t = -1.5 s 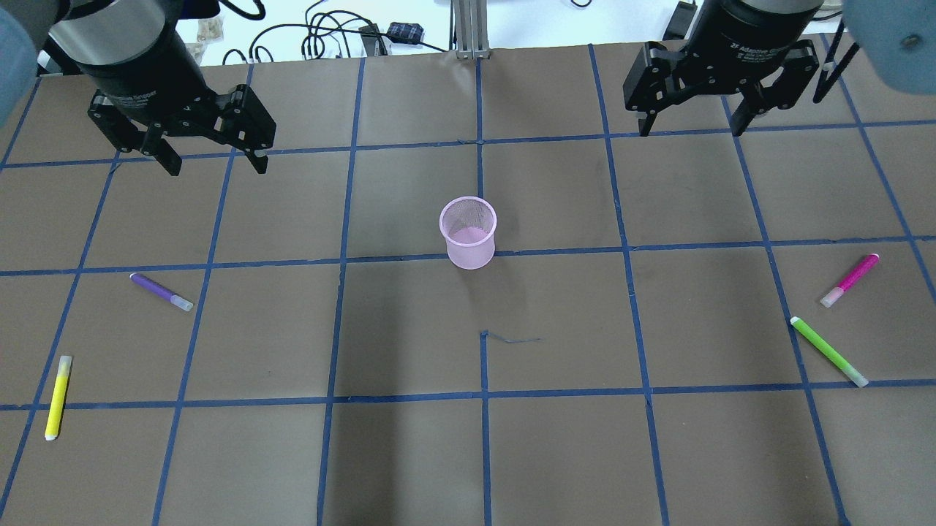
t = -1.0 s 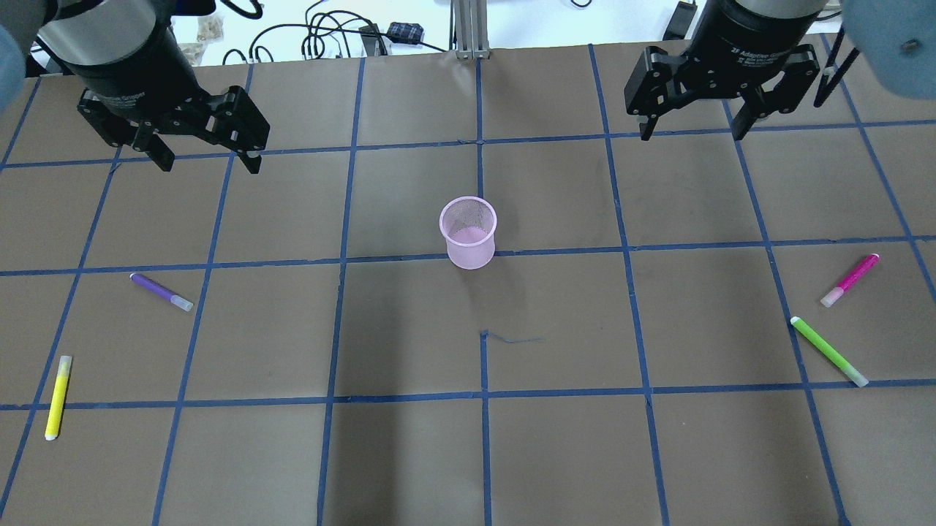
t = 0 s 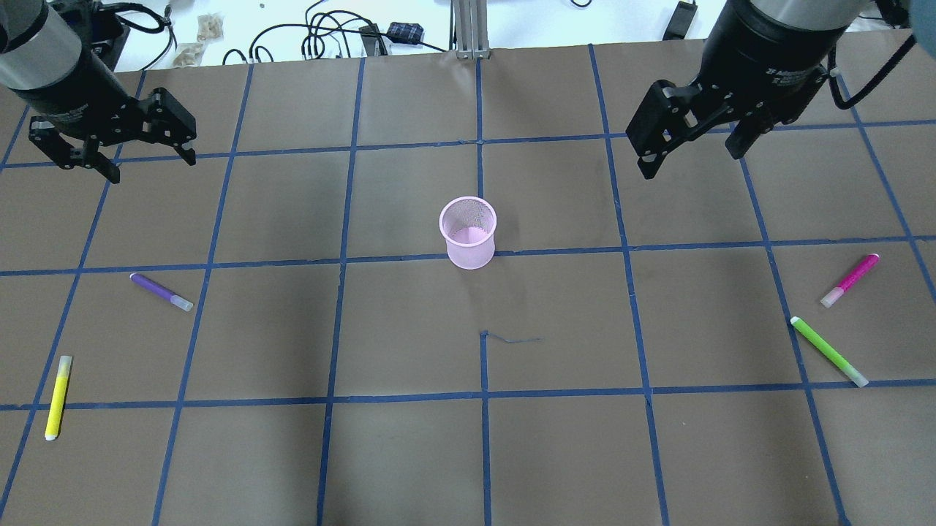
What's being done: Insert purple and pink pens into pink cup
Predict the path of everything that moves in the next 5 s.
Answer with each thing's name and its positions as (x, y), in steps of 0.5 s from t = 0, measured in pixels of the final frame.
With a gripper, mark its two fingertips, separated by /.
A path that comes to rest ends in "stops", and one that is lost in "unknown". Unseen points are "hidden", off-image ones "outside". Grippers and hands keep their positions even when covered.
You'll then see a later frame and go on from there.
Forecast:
purple pen: (161, 292) (161, 292) (161, 292) (161, 292) (161, 292) (161, 292) (161, 292) (161, 292) (158, 285) (149, 262) (152, 229)
pink pen: (850, 279) (850, 279) (850, 279) (850, 279) (850, 279) (850, 279) (850, 279) (850, 279) (850, 279) (858, 273) (857, 245)
robot's left gripper: (122, 178)/(191, 162) (73, 225)/(132, 195) (73, 280)/(122, 246) (108, 284)/(147, 250) (129, 296)/(157, 268) (134, 297)/(160, 271) (136, 295)/(160, 271) (144, 288)/(160, 272) (148, 279)/(154, 272) (132, 254)/(138, 247) (129, 211)/(137, 205)
robot's right gripper: (647, 169)/(729, 153) (680, 181)/(744, 142) (812, 172)/(850, 121) (911, 204)/(918, 149) outside/(925, 184) outside/(895, 203) (898, 276)/(852, 237) (884, 286)/(841, 249) (878, 288)/(845, 260) (865, 276)/(857, 269) (880, 248)/(873, 239)

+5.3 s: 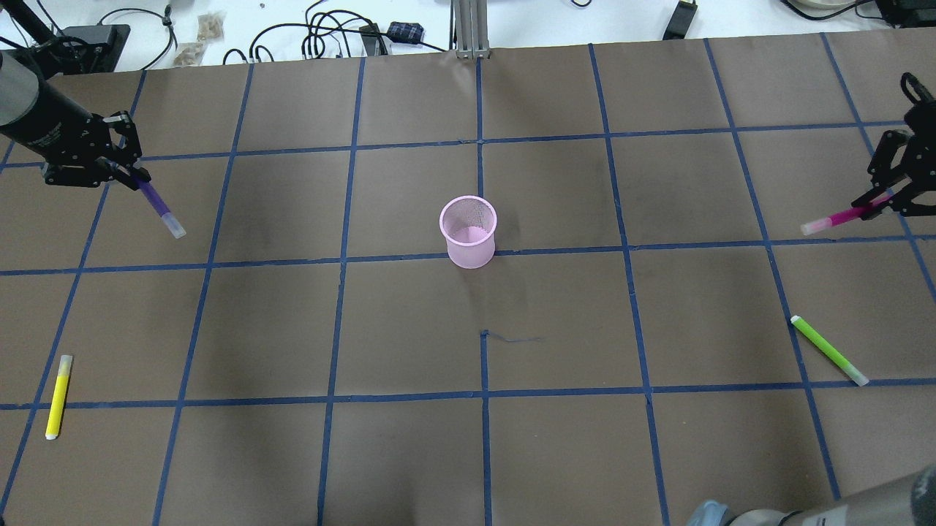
purple pen: (161, 206) (185, 194) (210, 182) (223, 177) (226, 177) (229, 177) (232, 177) (235, 175) (244, 170) (316, 146) (383, 141)
pink pen: (845, 215) (750, 202) (655, 190) hidden hidden hidden (483, 222) hidden hidden hidden (474, 232)
robot's left gripper: (138, 186)/(147, 180) (173, 158)/(183, 152) (198, 152)/(208, 146) (204, 150)/(214, 144) (205, 150)/(215, 144) (207, 152)/(217, 146) (210, 151)/(220, 145) (213, 150)/(223, 144) (220, 147)/(230, 140) (290, 113)/(299, 106) (369, 116)/(377, 109)
robot's right gripper: (864, 219)/(857, 210) (785, 190)/(779, 180) (673, 186)/(670, 175) (580, 192)/(580, 180) (525, 216)/(527, 205) (491, 213)/(493, 202) (495, 221)/(497, 210) (492, 223)/(496, 208) (495, 226)/(506, 185) (547, 177)/(563, 134) (595, 146)/(623, 104)

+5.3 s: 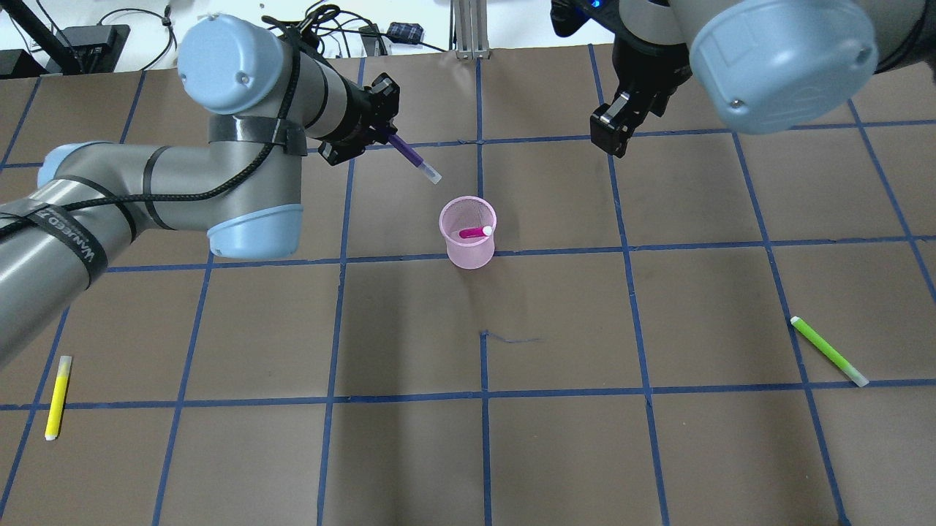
purple pen: (412, 156) (429, 174) (437, 185) hidden hidden hidden hidden hidden (462, 221) stops
robot's left gripper: (385, 138)/(392, 130) (400, 160)/(406, 152) (407, 171)/(413, 162) (411, 178)/(417, 170) (416, 197)/(423, 188) (417, 209)/(424, 201) (421, 211)/(427, 203) (408, 220)/(430, 191) (386, 217)/(425, 175) (312, 207)/(362, 176) (219, 200)/(285, 185)
robot's right gripper: (615, 151)/(653, 113) (614, 151)/(673, 109) (626, 132)/(699, 97) (631, 124)/(713, 107) (607, 124)/(689, 122) (610, 128)/(693, 127) (610, 131)/(694, 129) stops

